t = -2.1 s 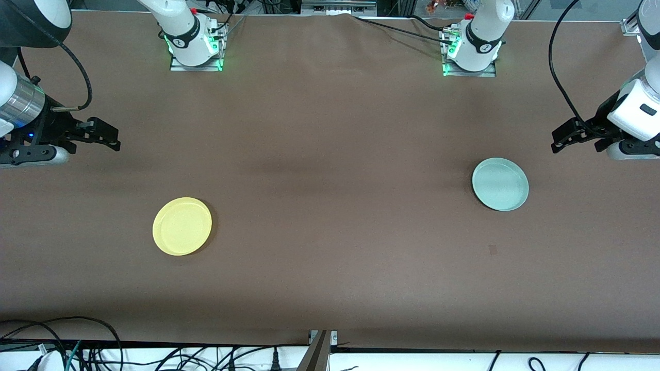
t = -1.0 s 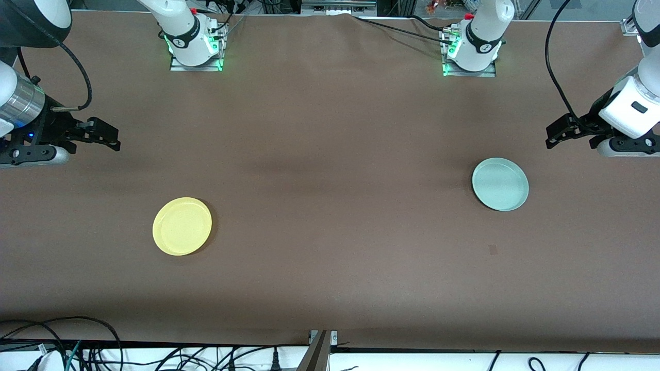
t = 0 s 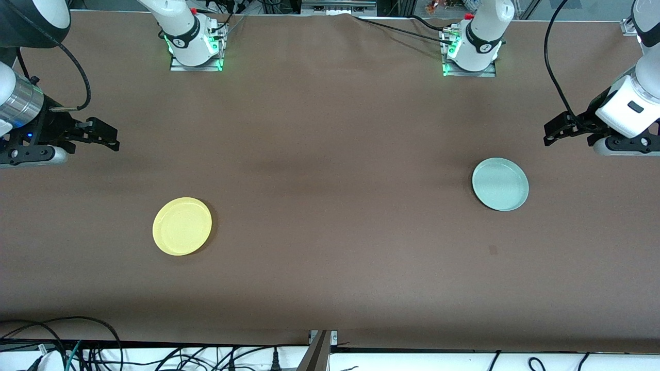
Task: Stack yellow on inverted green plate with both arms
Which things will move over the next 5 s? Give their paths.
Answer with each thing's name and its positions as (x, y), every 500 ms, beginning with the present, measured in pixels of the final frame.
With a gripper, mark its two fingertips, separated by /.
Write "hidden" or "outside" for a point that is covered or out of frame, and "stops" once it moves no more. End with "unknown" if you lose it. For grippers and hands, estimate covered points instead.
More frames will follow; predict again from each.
green plate: (500, 184) (500, 184) (500, 184) (500, 184) (500, 184) (500, 181) (497, 176) (491, 177) (459, 181) (414, 187) (383, 195)
robot's left gripper: (546, 142)/(587, 142) (542, 158)/(578, 156) (535, 172)/(568, 181) (523, 180)/(550, 195) (515, 182)/(539, 196) (518, 187)/(528, 192) (524, 191)/(525, 192) (529, 195)/(530, 195) (483, 195)/(484, 196) (435, 191)/(435, 192) (394, 190)/(394, 190)
robot's right gripper: (76, 150)/(115, 147) (77, 150)/(117, 147) (81, 152)/(120, 149) (89, 158)/(126, 155) (93, 162)/(130, 160) (98, 170)/(134, 167) (114, 192)/(146, 187) (135, 224)/(163, 219) (138, 225)/(165, 221) (141, 229)/(167, 225) (154, 231)/(164, 230)

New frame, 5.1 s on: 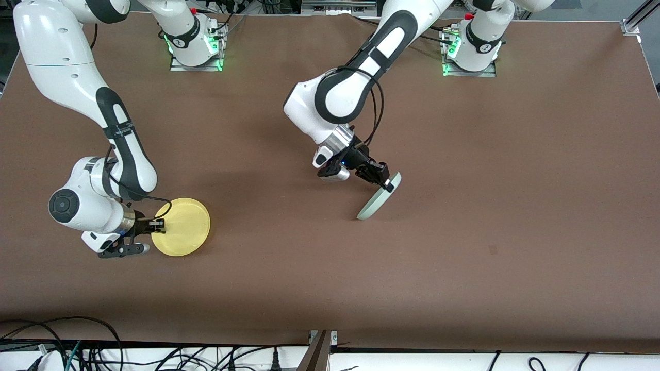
green plate: (379, 196) (367, 188) (344, 176) (336, 178) stops
yellow plate: (180, 227) (182, 228) (183, 228) (183, 228) (183, 230) (193, 222) (227, 205) (278, 181) (318, 168) (336, 165) (333, 168)
robot's left gripper: (392, 189)/(392, 189) (375, 177)/(376, 177) (339, 164)/(350, 163) (299, 156)/(326, 158) (326, 183)/(358, 180) (410, 186)/(447, 179) (509, 185)/(553, 186) (553, 161)/(597, 162) (547, 143)/(588, 143) (543, 144)/(584, 144) (541, 142)/(582, 143)
robot's right gripper: (154, 231)/(164, 230) (157, 231)/(158, 231) (157, 231)/(158, 231) (157, 231)/(158, 231) (157, 232)/(158, 231) (160, 217)/(161, 217) (199, 205)/(200, 205) (249, 176)/(250, 176) (294, 159)/(295, 159) (311, 160)/(312, 160) (307, 163)/(308, 163)

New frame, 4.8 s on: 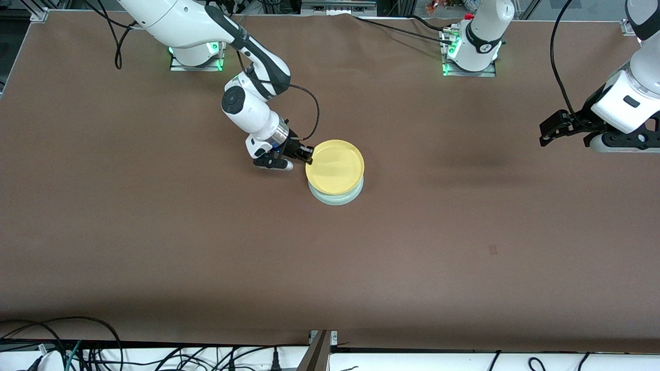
robot's right gripper: (309, 162)/(310, 162) (306, 164)/(306, 164) (306, 164)/(307, 164) (308, 167)/(310, 168) (302, 167)/(316, 169) (285, 167)/(309, 170) (245, 164)/(271, 171) (180, 155)/(209, 165) (108, 126)/(141, 136) (56, 115)/(95, 122) (61, 108)/(101, 111)

